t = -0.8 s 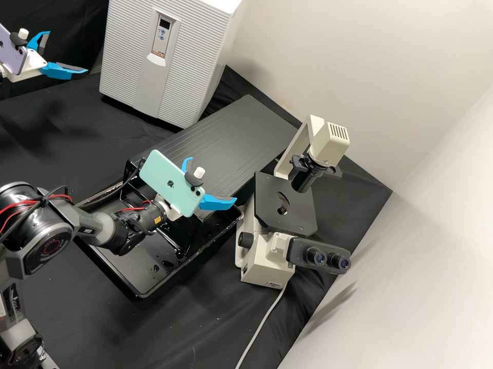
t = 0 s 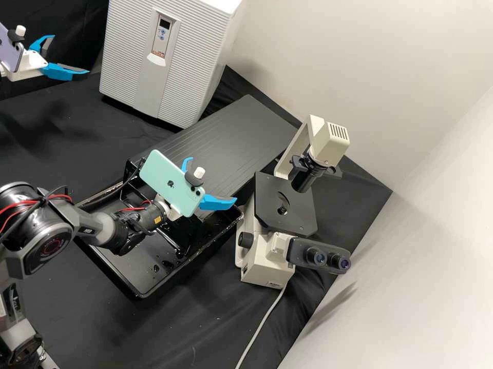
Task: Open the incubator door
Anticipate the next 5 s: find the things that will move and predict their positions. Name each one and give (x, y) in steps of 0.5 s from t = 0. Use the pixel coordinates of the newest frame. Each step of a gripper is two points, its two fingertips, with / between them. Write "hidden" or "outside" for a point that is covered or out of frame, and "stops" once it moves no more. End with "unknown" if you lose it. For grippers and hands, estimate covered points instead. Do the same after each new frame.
left gripper: (55, 35)/(89, 72) (69, 32)/(101, 69) (84, 29)/(112, 66) (99, 25)/(123, 64) (102, 23)/(126, 61) (106, 21)/(129, 59) (109, 19)/(132, 56) (109, 18)/(133, 54) stops

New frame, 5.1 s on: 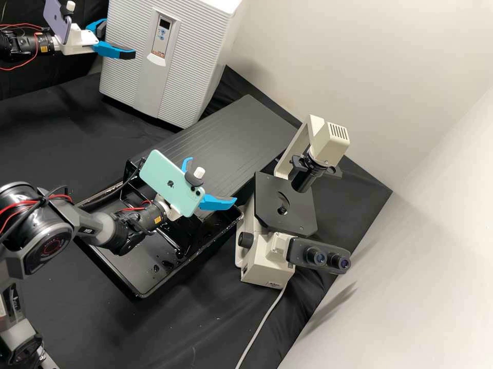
white ribbed incubator door: (159, 55) (159, 55) (159, 55) (159, 55) (159, 55) (158, 56) (158, 59) (157, 63) (160, 71) (178, 81) (178, 81)
left gripper: (111, 20)/(136, 54) (111, 22)/(135, 55) (111, 22)/(133, 51) (112, 22)/(130, 45) (113, 26)/(126, 42) (113, 28)/(122, 40) (110, 33)/(118, 45) (104, 45)/(109, 56) (99, 61)/(101, 70) (92, 65)/(94, 75) (74, 32)/(82, 47)

